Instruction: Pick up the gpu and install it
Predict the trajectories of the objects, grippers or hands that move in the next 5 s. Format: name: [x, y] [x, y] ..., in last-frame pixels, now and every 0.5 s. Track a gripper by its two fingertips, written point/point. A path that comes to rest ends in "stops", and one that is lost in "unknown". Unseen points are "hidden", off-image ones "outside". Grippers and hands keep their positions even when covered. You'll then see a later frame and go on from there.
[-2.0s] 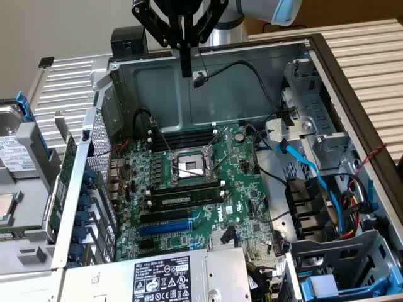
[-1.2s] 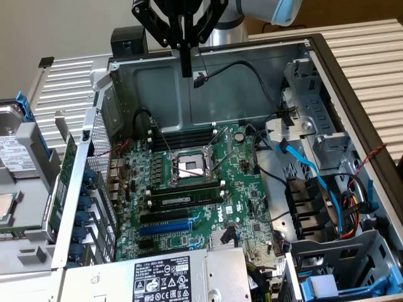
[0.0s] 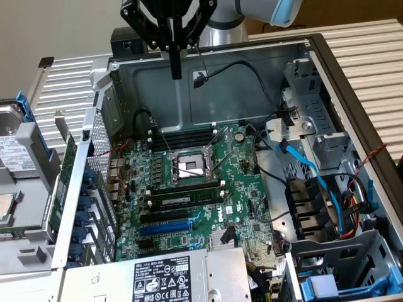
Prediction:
black two-finger gripper: [174, 79]/[179, 79] [160, 82]/[166, 81] [147, 84]/[152, 83] [135, 86]/[140, 86] [124, 89]/[129, 88] [111, 91]/[116, 91] [97, 94]/[102, 94] [83, 97]/[88, 96] [69, 99]/[75, 99] [56, 102]/[61, 101] [40, 108]/[45, 106]

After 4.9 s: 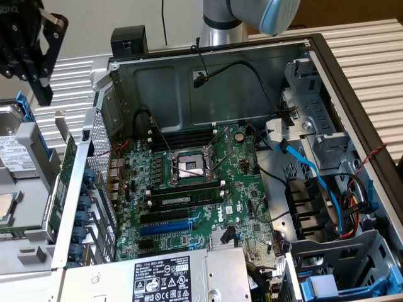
black two-finger gripper: [42, 106]/[48, 104] [30, 115]/[36, 114] [19, 124]/[24, 122] [12, 129]/[18, 128] [10, 132]/[16, 130] [9, 133]/[15, 131] [6, 133]/[17, 131] [2, 134]/[21, 131] [1, 134]/[26, 130] [0, 138]/[29, 134] [1, 144]/[32, 140]

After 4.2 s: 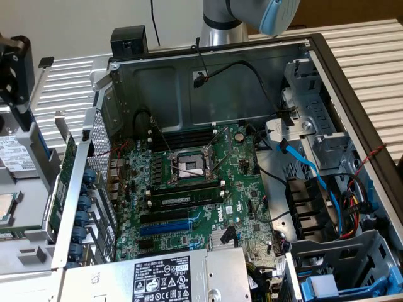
black two-finger gripper: [0, 135]/[28, 130] [1, 140]/[30, 136] [1, 146]/[33, 142] [2, 152]/[36, 148] [3, 158]/[39, 154] [7, 164]/[42, 160] [11, 171]/[45, 166] [14, 176]/[48, 172] [18, 180]/[51, 177] [21, 184]/[54, 181] [24, 187]/[56, 185]

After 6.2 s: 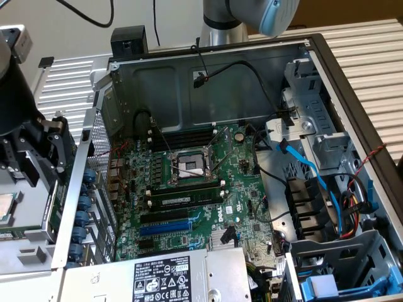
black two-finger gripper: [33, 187]/[64, 184] [34, 187]/[64, 184] [35, 189]/[64, 186] [36, 193]/[64, 189] [38, 197]/[65, 193] [41, 201]/[66, 196] [45, 201]/[67, 197] [46, 201]/[67, 197] [47, 201]/[67, 197] stops

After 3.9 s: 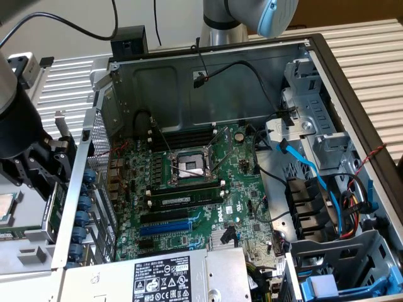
black two-finger gripper: [47, 201]/[67, 197] [48, 201]/[67, 198] [49, 202]/[67, 198] [50, 202]/[67, 199] [51, 202]/[67, 199] [54, 202]/[64, 200] [55, 201]/[62, 200] [55, 201]/[62, 200] [55, 200]/[62, 199] [55, 198]/[61, 197] [53, 197]/[60, 196]

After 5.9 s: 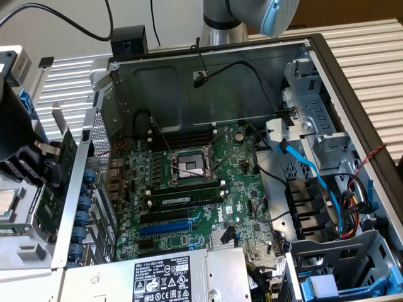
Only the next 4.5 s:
green graphics card: [55, 184] [55, 185] [54, 187] [54, 189] [52, 190] [47, 189] [46, 191] [45, 194] [45, 196] [43, 199]
black two-finger gripper: [50, 194]/[57, 193] [50, 197]/[56, 195] [50, 199]/[56, 198] [50, 201]/[56, 200] [48, 201]/[54, 199] [44, 197]/[51, 195] [43, 198]/[49, 196] [42, 201]/[49, 199] [42, 203]/[48, 201] [39, 206]/[46, 204]

